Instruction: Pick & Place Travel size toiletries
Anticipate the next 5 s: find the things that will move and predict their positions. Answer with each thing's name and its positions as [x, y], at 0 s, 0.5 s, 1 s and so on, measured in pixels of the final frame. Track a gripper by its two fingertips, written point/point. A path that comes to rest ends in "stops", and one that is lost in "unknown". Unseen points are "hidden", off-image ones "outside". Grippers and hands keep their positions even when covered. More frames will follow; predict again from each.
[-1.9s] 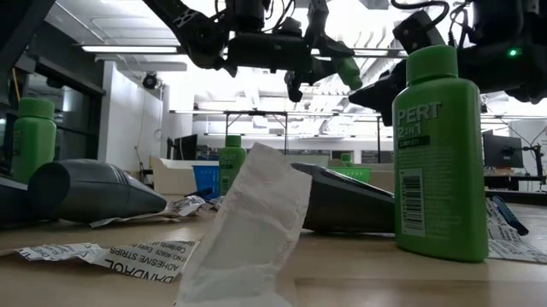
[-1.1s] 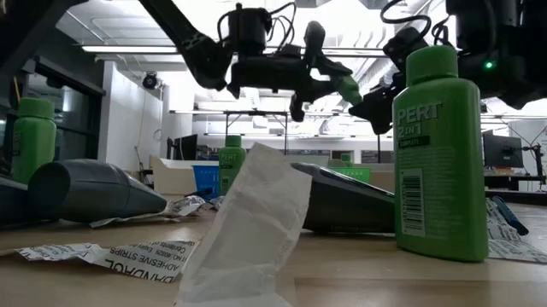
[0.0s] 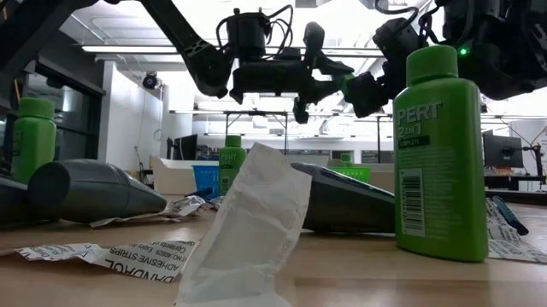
green shampoo bottle: [347, 85] [347, 85] [342, 84] [338, 82] [329, 69] [321, 57] [318, 50] [316, 42] [316, 29] [317, 23] [318, 23]
robot's left gripper: [349, 82]/[352, 72] [349, 82]/[352, 72] [347, 83]/[350, 73] [339, 81]/[341, 71] [328, 76]/[328, 66] [321, 56]/[320, 46] [318, 46]/[316, 37] [316, 40]/[313, 30] [314, 22]/[311, 12] stops
robot's right gripper: [346, 98]/[359, 93] [348, 98]/[360, 94] [367, 117]/[376, 113] [360, 104]/[360, 104] [345, 79]/[345, 79] [344, 55]/[345, 54] [331, 53]/[342, 39] [318, 45]/[328, 31] [314, 33]/[323, 19] [316, 30]/[322, 20] [317, 30]/[322, 22]

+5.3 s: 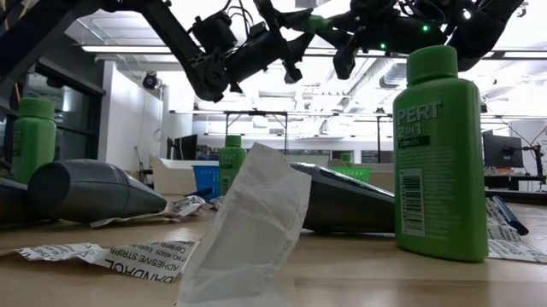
green shampoo bottle: [318, 24] [327, 47] [336, 69] [351, 95] [368, 123] [370, 137] [360, 140] [355, 148] [365, 170] stops
robot's left gripper: [320, 27]/[314, 10] [318, 38]/[313, 20] [314, 51]/[311, 35] [313, 61]/[311, 46] [313, 66]/[312, 51] [314, 71]/[313, 56] [314, 72]/[313, 57] [314, 73]/[313, 58] [314, 73]/[312, 57] [315, 74]/[312, 59] [309, 72]/[308, 57]
robot's right gripper: [317, 30]/[321, 23] [322, 37]/[327, 31] [339, 62]/[345, 58] [352, 96]/[357, 95] [372, 112]/[376, 112] [375, 133]/[380, 133] [363, 130]/[368, 131] [360, 145]/[365, 146] [364, 164]/[370, 164] [360, 165]/[372, 166] [365, 138]/[378, 139]

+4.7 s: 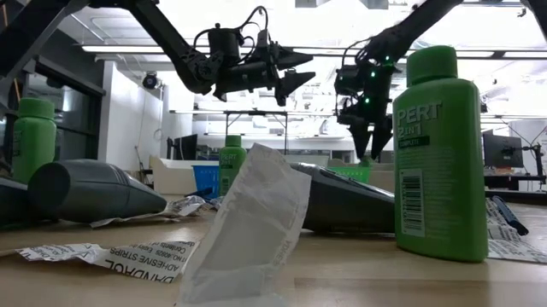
robot's left gripper: [314, 74]/[312, 59] [305, 71]/[306, 56] [302, 73]/[304, 58] [303, 77]/[306, 63] [246, 88]/[249, 72] [207, 71]/[209, 52] [191, 59]/[189, 36] [180, 52]/[175, 27] stops
robot's right gripper: [362, 158]/[375, 158] [365, 125]/[377, 127] [371, 89]/[381, 95] [401, 90]/[405, 97] [423, 78]/[417, 91] [484, 104]/[449, 117] [461, 40]/[420, 73] outside/[428, 25] [486, 16]/[450, 61] [500, 70]/[458, 97] [434, 84]/[409, 126]

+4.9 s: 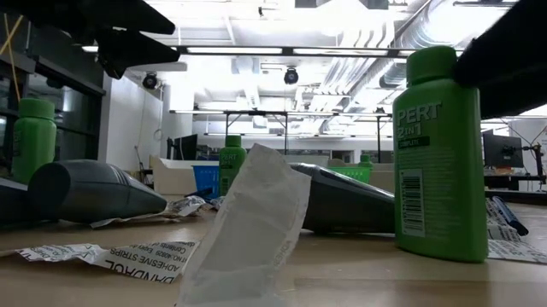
green shampoo bottle: [439, 157] [433, 158] [409, 160] [415, 151] [400, 111] [383, 88] [357, 129] [337, 164] [338, 170] stops
robot's left gripper: [179, 53]/[175, 27] [179, 53]/[175, 27] [179, 53]/[175, 27] [179, 53]/[174, 27] [179, 51]/[173, 22] [180, 54]/[177, 27] [181, 54]/[178, 31] [181, 55]/[179, 32] [181, 55]/[179, 32] [181, 55]/[179, 32] [192, 58]/[196, 41]
robot's right gripper: [444, 81]/[415, 123] [414, 86]/[398, 127] [392, 105]/[389, 122] [400, 88]/[396, 104] [403, 26]/[405, 35] [372, 86]/[379, 85] [335, 125]/[342, 124] [329, 157]/[336, 156] [328, 161]/[336, 161] [326, 160]/[341, 160] [325, 118]/[341, 122]

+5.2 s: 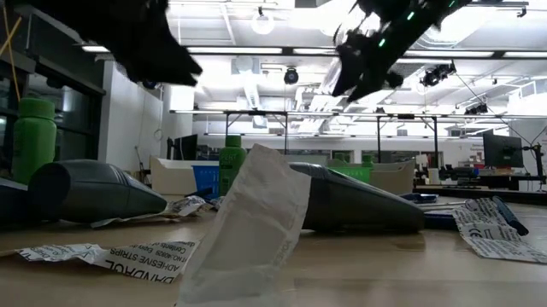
green shampoo bottle: [232, 171] [232, 171] [232, 171] [233, 171] [240, 159] [269, 116] [276, 105] [275, 107] [274, 109] [312, 107] [362, 129]
robot's left gripper: [199, 85]/[204, 75] [211, 126]/[209, 122] [224, 171]/[223, 173] [234, 180]/[234, 182] [246, 163]/[246, 162] [276, 121]/[277, 120] [279, 117]/[279, 116] [277, 119]/[278, 118] [276, 121]/[277, 119] [255, 125]/[258, 124] [247, 132]/[250, 131]
robot's right gripper: [333, 96]/[347, 101] [353, 51]/[357, 62] [369, 29]/[367, 44] [372, 24]/[369, 40] [367, 31]/[364, 47] [332, 48]/[331, 59] [281, 69]/[288, 79] [264, 77]/[271, 86] [266, 84]/[269, 88] [296, 85]/[301, 87] [364, 117]/[371, 117]

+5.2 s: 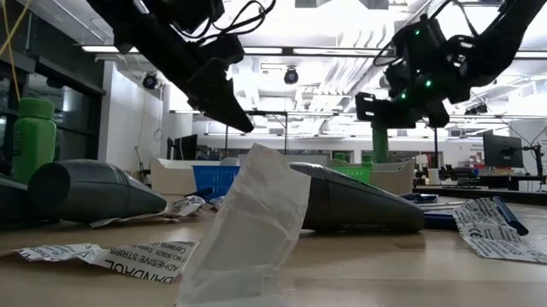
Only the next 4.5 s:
green shampoo bottle: [380, 142] [386, 165] [385, 168] [385, 171] stops
robot's left gripper: [249, 130]/[252, 129] [251, 127]/[255, 126] [251, 127]/[255, 126] [250, 127]/[253, 126] [199, 112]/[200, 111] [152, 80]/[149, 76] [86, 81]/[69, 74] [20, 98]/outside [23, 149]/outside [34, 192]/outside
robot's right gripper: [373, 126]/[380, 127] [381, 152]/[388, 152] [378, 158]/[390, 158] [370, 143]/[383, 143] [365, 116]/[377, 115] [360, 109]/[369, 108] [356, 115]/[364, 117] [368, 115]/[371, 119] [386, 104]/[384, 110] [398, 98]/[393, 106]

